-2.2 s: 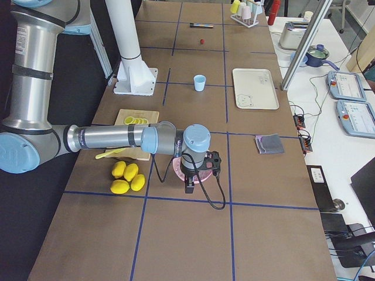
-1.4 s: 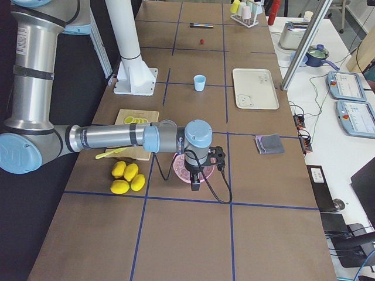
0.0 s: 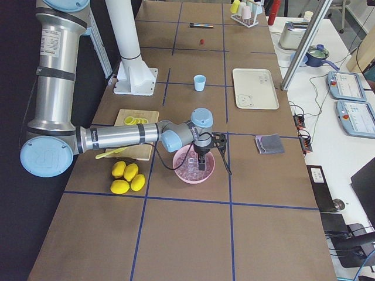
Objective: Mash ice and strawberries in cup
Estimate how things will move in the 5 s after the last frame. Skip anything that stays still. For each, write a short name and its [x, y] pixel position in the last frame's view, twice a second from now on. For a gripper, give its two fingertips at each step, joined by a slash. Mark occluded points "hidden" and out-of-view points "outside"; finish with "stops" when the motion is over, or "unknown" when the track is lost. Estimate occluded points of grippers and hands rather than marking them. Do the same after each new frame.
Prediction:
clear ice cube: hidden hidden hidden [200, 161] [201, 131] [202, 100] [203, 74] [200, 76] [199, 78] hidden hidden
robot's right gripper: [202, 154]/[202, 169] [202, 155]/[201, 169] [200, 162]/[200, 168] [201, 161]/[201, 165] [211, 132]/[211, 136] [215, 89]/[214, 92] [206, 71]/[205, 74] [202, 73]/[201, 75] [201, 75]/[200, 77] [205, 69]/[200, 80] [207, 77]/[202, 89]

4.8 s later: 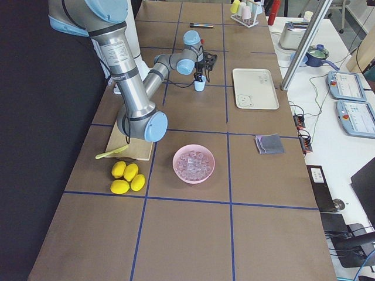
robot's right gripper: [206, 70]/[201, 82] [208, 90]/[203, 102] [207, 122]/[198, 135] [206, 139]/[194, 151] [202, 148]/[190, 159] [199, 150]/[186, 159] [196, 152]/[185, 159] [196, 155]/[185, 162] [196, 158]/[186, 164] [194, 158]/[189, 161] [197, 135]/[192, 138]

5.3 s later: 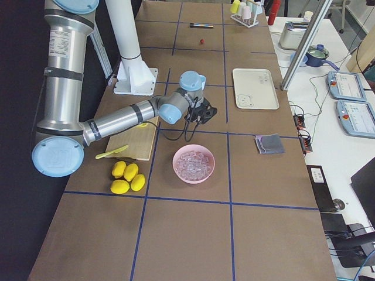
robot's right gripper: [203, 108]/[199, 111] [202, 77]/[199, 81] [204, 69]/[201, 72] [204, 74]/[201, 77] [205, 73]/[198, 79] [208, 76]/[197, 84] [213, 108]/[201, 117] [206, 137]/[194, 149] [198, 150]/[190, 164] [197, 155]/[190, 169] [196, 157]/[189, 170]

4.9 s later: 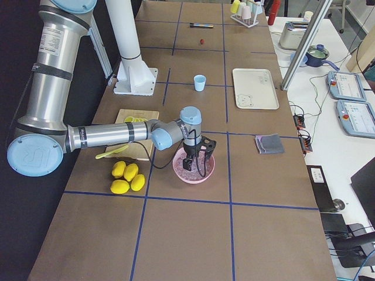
clear ice cube: [187, 168] [187, 168] [187, 168] [190, 149] [194, 120] [196, 88] [197, 78] [198, 78] hidden hidden hidden
robot's right gripper: [196, 157]/[189, 170] [194, 160]/[188, 171] [192, 165]/[190, 169] [196, 144]/[195, 147] [200, 101]/[198, 104] [199, 80]/[198, 82] [200, 74]/[198, 77] [202, 72]/[196, 79] [209, 70]/[200, 81] [218, 94]/[212, 108] [218, 120]/[214, 136]

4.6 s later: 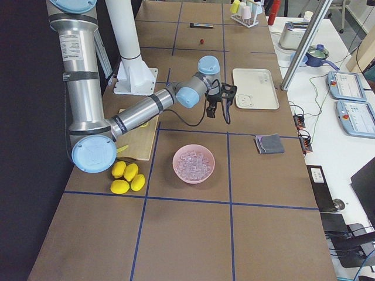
red strawberry: [202, 42] [202, 42] [202, 42] [202, 42] [202, 42] [202, 42] [202, 42] [203, 42] [204, 42] [205, 42] [203, 54]
robot's left gripper: outside/[205, 1] outside/[206, 1] outside/[205, 0] outside/[204, 4] [204, 16]/[203, 22] [205, 29]/[204, 35] [205, 35]/[204, 40] [203, 38]/[202, 44] [203, 41]/[202, 43] [205, 42]/[205, 43] [203, 53]/[203, 54]
robot's right gripper: [219, 102]/[213, 116] [217, 128]/[214, 144] [205, 158]/[206, 176] [194, 170]/[196, 190] stops

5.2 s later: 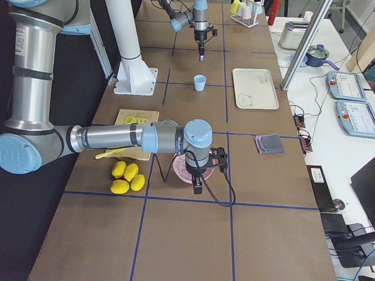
robot's left gripper: [202, 60]/[202, 61] [204, 70]/[204, 71] [203, 74]/[203, 75] [201, 76]/[202, 77] [201, 74]/[201, 77] [205, 63]/[206, 65] [214, 33]/[213, 36] [213, 17]/[211, 21] [211, 17]/[211, 21] [211, 19]/[211, 24] [208, 22]/[208, 26]

